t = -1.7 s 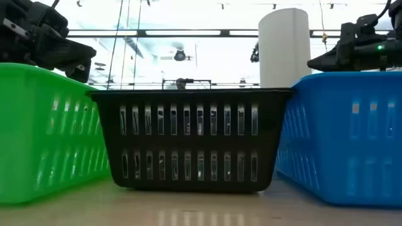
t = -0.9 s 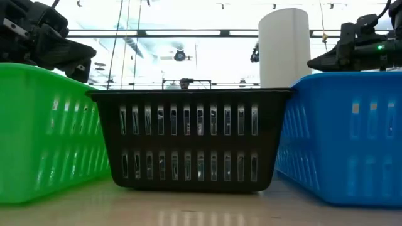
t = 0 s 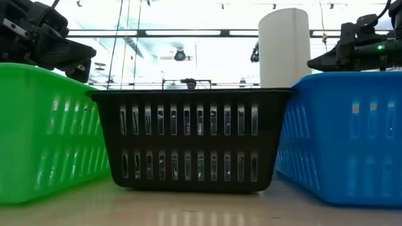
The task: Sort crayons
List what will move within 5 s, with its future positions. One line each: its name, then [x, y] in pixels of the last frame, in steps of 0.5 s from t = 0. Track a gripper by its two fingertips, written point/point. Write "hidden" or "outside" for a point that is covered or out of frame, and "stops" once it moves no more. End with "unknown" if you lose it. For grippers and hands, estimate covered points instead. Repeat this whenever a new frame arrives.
robot's left gripper: [94, 53]/[91, 51] [94, 53]/[91, 51] [100, 38]/[98, 36] [100, 33]/[98, 30] [108, 42]/[106, 40] [113, 46]/[113, 45] [123, 56]/[123, 54] [130, 61]/[131, 56] [134, 66]/[135, 59] stops
robot's right gripper: [307, 63]/[308, 65] [307, 63]/[308, 65] [307, 63]/[308, 65] [307, 63]/[308, 65] [309, 49]/[310, 51] [300, 54]/[300, 56] [284, 60]/[285, 60] [268, 80]/[269, 81] [252, 91]/[254, 92] [240, 106]/[241, 106] [242, 133]/[241, 130]

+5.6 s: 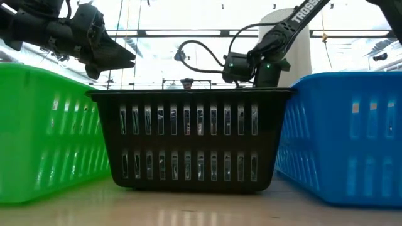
robot's right gripper: [252, 153]/[249, 151] [266, 151]/[266, 151] [269, 140]/[269, 140] [267, 98]/[266, 98] [320, 105]/[317, 107] [345, 131]/[337, 134] [333, 107]/[322, 113] [279, 89]/[273, 93] [257, 110]/[253, 110] [257, 131]/[254, 130] [235, 125]/[235, 125]

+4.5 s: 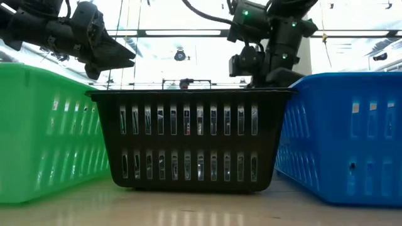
gray crayon: hidden hidden hidden hidden hidden hidden hidden [254, 60] [314, 67] hidden hidden
robot's right gripper: [257, 131]/[254, 130] [235, 125]/[235, 125] [229, 138]/[231, 138] [230, 150]/[233, 150] [232, 149]/[233, 149] [235, 121]/[235, 121] [235, 85]/[236, 87] [249, 59]/[249, 61] [303, 70]/[301, 73] [324, 132]/[322, 134] [321, 132]/[316, 137]

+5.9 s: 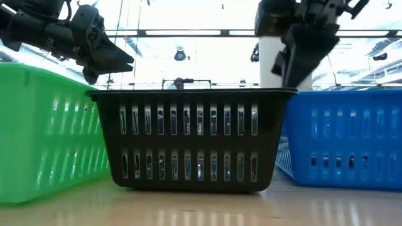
white crayon: hidden hidden hidden hidden hidden hidden hidden [207, 60] [193, 59] [177, 57] hidden
robot's right gripper: [289, 88]/[285, 93] [290, 111]/[288, 112] [258, 136]/[256, 134] [250, 146]/[247, 144] [247, 150]/[245, 148] [246, 137]/[245, 136] [222, 101]/[222, 102] [204, 53]/[203, 56] [183, 42]/[182, 46] [175, 54]/[175, 57] [193, 127]/[193, 128]

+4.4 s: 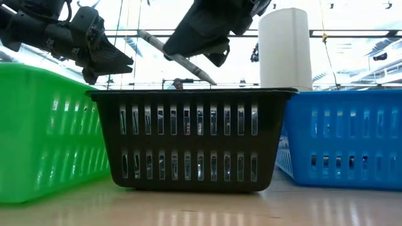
robot's right gripper: [173, 51]/[173, 55] [190, 116]/[190, 118] [203, 141]/[202, 142] [204, 141]/[204, 143] [205, 99]/[205, 106] [217, 76]/[217, 80] [249, 94]/[248, 95] [262, 102]/[262, 102] [267, 117]/[268, 117] [260, 115]/[262, 115] [251, 114]/[253, 115]

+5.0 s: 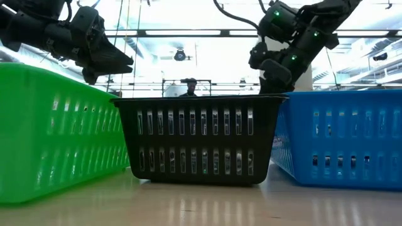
pink crayon: hidden hidden hidden hidden hidden hidden hidden hidden hidden [209, 80] [191, 75]
robot's right gripper: [251, 114]/[253, 115] [251, 130]/[251, 131] [230, 122]/[230, 123] [227, 117]/[226, 118] [233, 127]/[232, 126] [243, 143]/[242, 141] [249, 150]/[248, 149] [251, 151]/[251, 151] [249, 142]/[249, 142] [232, 101]/[231, 101] [211, 79]/[210, 79]

